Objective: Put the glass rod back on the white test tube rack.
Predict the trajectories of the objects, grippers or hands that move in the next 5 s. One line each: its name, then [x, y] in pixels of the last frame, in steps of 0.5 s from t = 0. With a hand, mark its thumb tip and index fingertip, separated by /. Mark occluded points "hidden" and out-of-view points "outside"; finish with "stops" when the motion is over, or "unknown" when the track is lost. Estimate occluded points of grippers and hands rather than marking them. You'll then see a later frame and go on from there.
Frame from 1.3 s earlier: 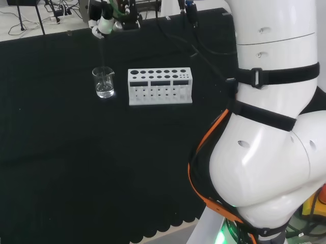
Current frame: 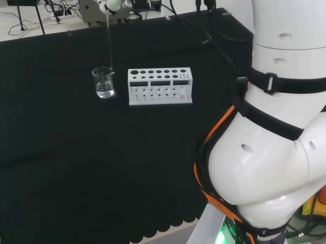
glass rod: [110, 39] [121, 31] [132, 25] [136, 27] [138, 30] [135, 34] [130, 37] [131, 45] [132, 45] [137, 45] [140, 45]
five-fingered robot hand: [108, 13]/[103, 8] outside outside outside [139, 3]/[135, 1] [136, 8]/[131, 3] [131, 10]/[126, 5] [132, 20]/[127, 14] [132, 20]/[127, 15] [138, 21]/[133, 15] [143, 22]/[139, 16]

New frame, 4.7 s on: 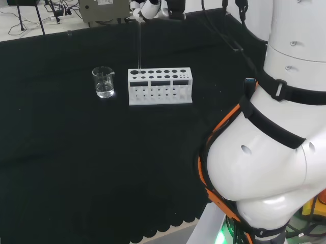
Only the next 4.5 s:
glass rod: [140, 45] [140, 45] [135, 43] [136, 46] [136, 51] [136, 59] [135, 64] [134, 67] stops
five-fingered robot hand: [141, 21]/[137, 16] [144, 22]/[140, 16] [139, 19]/[134, 13] [140, 22]/[135, 16] [139, 26]/[135, 21] [138, 34]/[134, 29] [137, 40]/[133, 35] [135, 42]/[131, 38] [135, 43]/[131, 38] [135, 45]/[131, 34]

